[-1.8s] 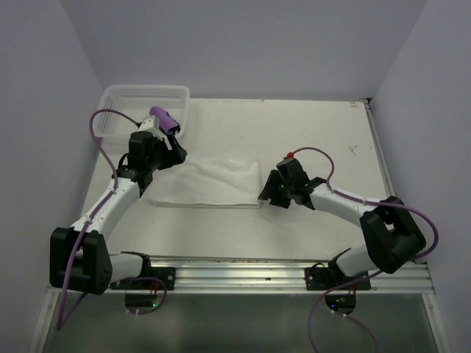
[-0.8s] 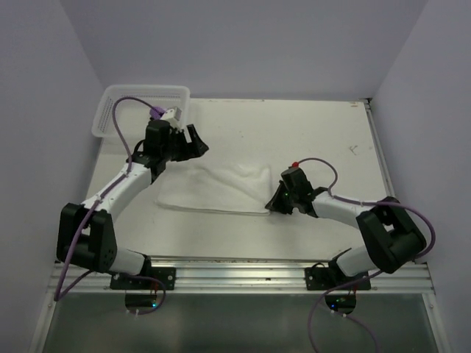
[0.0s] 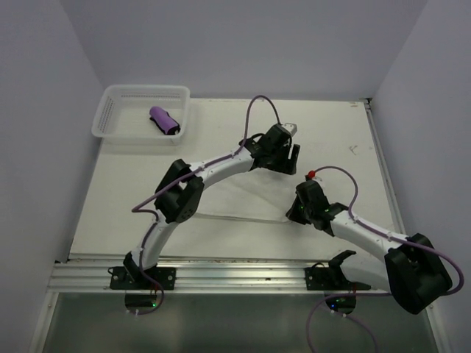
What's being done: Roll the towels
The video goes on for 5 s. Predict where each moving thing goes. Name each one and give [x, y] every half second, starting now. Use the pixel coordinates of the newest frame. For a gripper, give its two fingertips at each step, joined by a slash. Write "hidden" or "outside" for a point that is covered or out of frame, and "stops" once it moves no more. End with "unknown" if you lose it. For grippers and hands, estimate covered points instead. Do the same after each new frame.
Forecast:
robot's left gripper: [279, 168]/[295, 172] [284, 175]/[301, 179] [282, 175]/[298, 178] [282, 175]/[294, 177] [285, 174]/[287, 175] [287, 175]/[287, 175] [283, 167]/[283, 167] [278, 165]/[278, 165] [273, 164]/[273, 164] [266, 148]/[279, 146] [282, 172]/[283, 172]
robot's right gripper: [288, 215]/[288, 215] [286, 213]/[287, 213] [287, 214]/[287, 214] [288, 214]/[289, 214] [290, 213]/[290, 213] [292, 217]/[292, 217] [290, 209]/[290, 209] [289, 209]/[289, 209] [283, 208]/[284, 208] [286, 225]/[286, 225] [287, 224]/[287, 225]

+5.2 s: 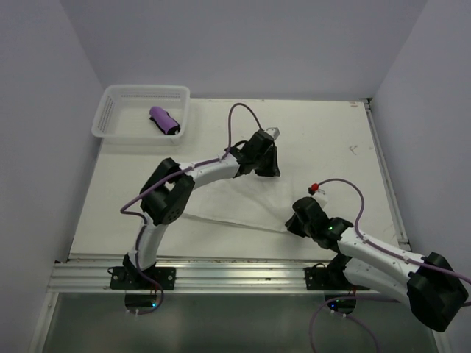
white towel: [236, 200] [236, 200] [236, 200] [237, 200] [238, 200] [238, 202] [237, 206] [236, 204] [232, 204] [228, 205] [225, 205]
robot's left gripper: [279, 175]/[279, 175] [278, 179]/[282, 179] [286, 171]/[296, 172] [285, 180]/[300, 183] [285, 180]/[297, 182] [287, 180]/[288, 180] [285, 179]/[285, 179] [284, 168]/[284, 168] [278, 172]/[278, 172] [273, 172]/[274, 172] [270, 173]/[270, 173]
robot's right gripper: [287, 224]/[287, 224] [285, 224]/[285, 224] [285, 224]/[286, 224] [286, 224]/[286, 224] [287, 223]/[287, 224] [288, 223]/[288, 223] [295, 224]/[295, 224] [296, 216]/[296, 216] [293, 217]/[294, 217] [286, 219]/[286, 219] [282, 219]/[282, 219]

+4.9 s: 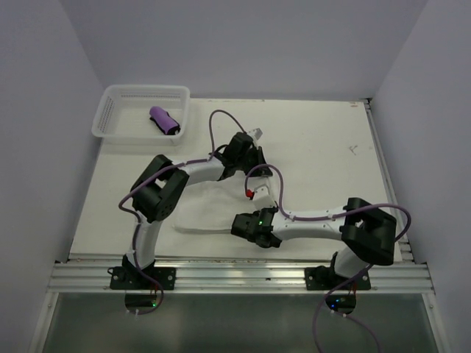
white towel: [225, 205] [220, 206] [217, 206] [215, 206] [213, 206] [213, 206] [213, 206] [213, 206] [213, 206] [216, 204] [220, 201]
robot's left gripper: [270, 173]/[271, 173] [264, 175]/[264, 175] [257, 176]/[259, 176] [245, 171]/[247, 171] [244, 159]/[257, 159] [255, 179]/[269, 182] [252, 178]/[268, 182] [255, 169]/[272, 173] [254, 191]/[271, 195] [261, 190]/[274, 194] [266, 190]/[268, 191]
robot's right gripper: [282, 219]/[282, 219] [272, 223]/[272, 223] [268, 223]/[268, 223] [263, 230]/[264, 230] [262, 230]/[262, 229] [262, 229]/[263, 228] stops

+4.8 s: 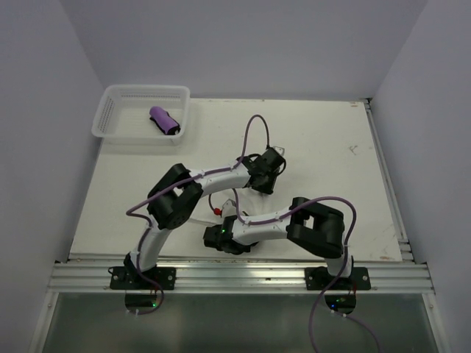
white towel: [220, 201] [220, 201] [220, 199] [220, 199] [220, 199] [219, 200] [217, 200] [219, 197] [225, 198] [229, 198] [232, 197]
robot's left gripper: [264, 190]/[269, 192] [271, 190]/[272, 191] [269, 186]/[270, 186] [264, 183]/[265, 183] [264, 183]/[265, 183] [263, 183]/[264, 183] [262, 184]/[262, 184] [261, 181]/[262, 181] [266, 170]/[266, 170] [271, 170]/[273, 170] [256, 163]/[265, 162]
robot's right gripper: [264, 228]/[264, 228] [270, 231]/[274, 227] [266, 220]/[280, 217] [274, 220]/[282, 223] [271, 217]/[279, 223] [267, 215]/[274, 221] [262, 217]/[267, 221] [263, 213]/[263, 213] [281, 206]/[281, 206] [282, 204]/[282, 204] [283, 211]/[283, 211]

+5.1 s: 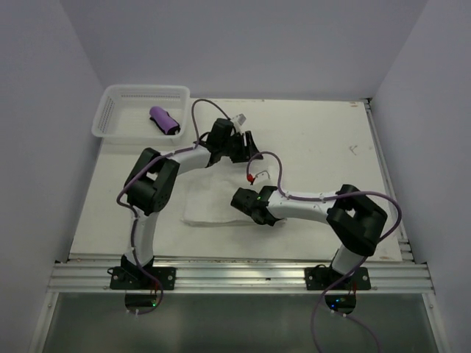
robot's left gripper: [253, 160]/[263, 158] [264, 155]/[274, 156] [266, 172]/[276, 174] [270, 172]/[280, 175] [271, 174]/[278, 177] [275, 177]/[275, 177] [270, 177]/[270, 177] stops
robot's right gripper: [282, 211]/[283, 211] [280, 211]/[280, 210] [280, 211]/[280, 211] [280, 211]/[280, 211] [278, 211]/[279, 211] [277, 212]/[277, 211] [274, 217]/[278, 212] [260, 210]/[272, 205] [280, 204]/[291, 206] [278, 208]/[285, 213] [277, 211]/[278, 212]

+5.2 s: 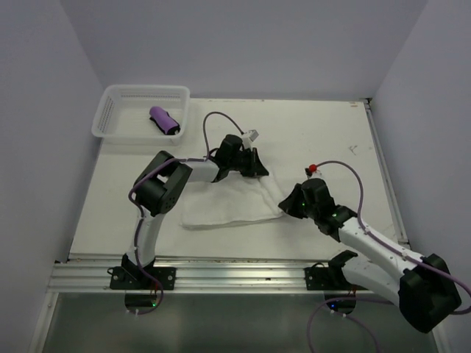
robot's left gripper: [267, 173]/[267, 173] [264, 171]/[264, 171] [263, 168]/[263, 168] [262, 169]/[262, 169] [255, 163]/[261, 163] [259, 162]/[262, 162] [263, 187]/[264, 187] [261, 186]/[261, 186] stops
robot's right gripper: [281, 206]/[281, 206] [277, 207]/[278, 207] [273, 207]/[274, 207] [270, 208]/[271, 208] [267, 208]/[267, 207] [267, 208]/[267, 207] [267, 208]/[267, 207] [266, 210]/[268, 206] [262, 221]/[267, 214] [266, 216]/[271, 214] [271, 205]/[280, 207]

